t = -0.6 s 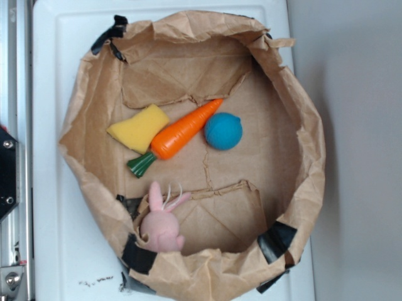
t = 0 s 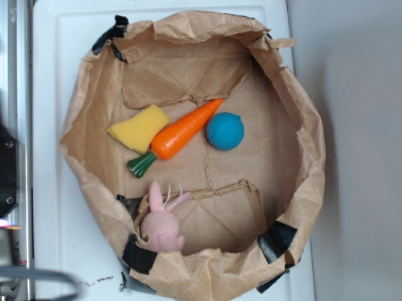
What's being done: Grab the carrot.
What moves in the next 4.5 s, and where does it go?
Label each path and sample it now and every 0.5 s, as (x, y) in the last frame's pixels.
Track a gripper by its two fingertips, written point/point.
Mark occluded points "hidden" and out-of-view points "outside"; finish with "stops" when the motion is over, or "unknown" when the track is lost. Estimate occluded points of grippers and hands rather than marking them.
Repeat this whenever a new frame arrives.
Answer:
orange toy carrot: (176, 135) hidden hidden hidden (176, 135) (176, 135) (188, 135) (209, 136) (201, 140) (177, 149)
blue ball: (224, 131) (224, 131) (224, 131) (224, 131) (224, 131) (224, 131) (237, 135) (264, 145) (270, 149) (261, 134)
pink plush bunny: (162, 223) (162, 223) (162, 223) (162, 223) (162, 223) (162, 223) (168, 224) (179, 226) stops
yellow sponge: (139, 129) hidden hidden hidden hidden hidden hidden (139, 129) (134, 129) (139, 139)
black robot gripper: outside outside (176, 107)/(173, 191) (173, 105)/(170, 184) (168, 103)/(165, 171) (168, 105)/(165, 168) (186, 109)/(183, 164) (224, 118)/(220, 155) (231, 127)/(227, 154) (212, 135)/(209, 164)

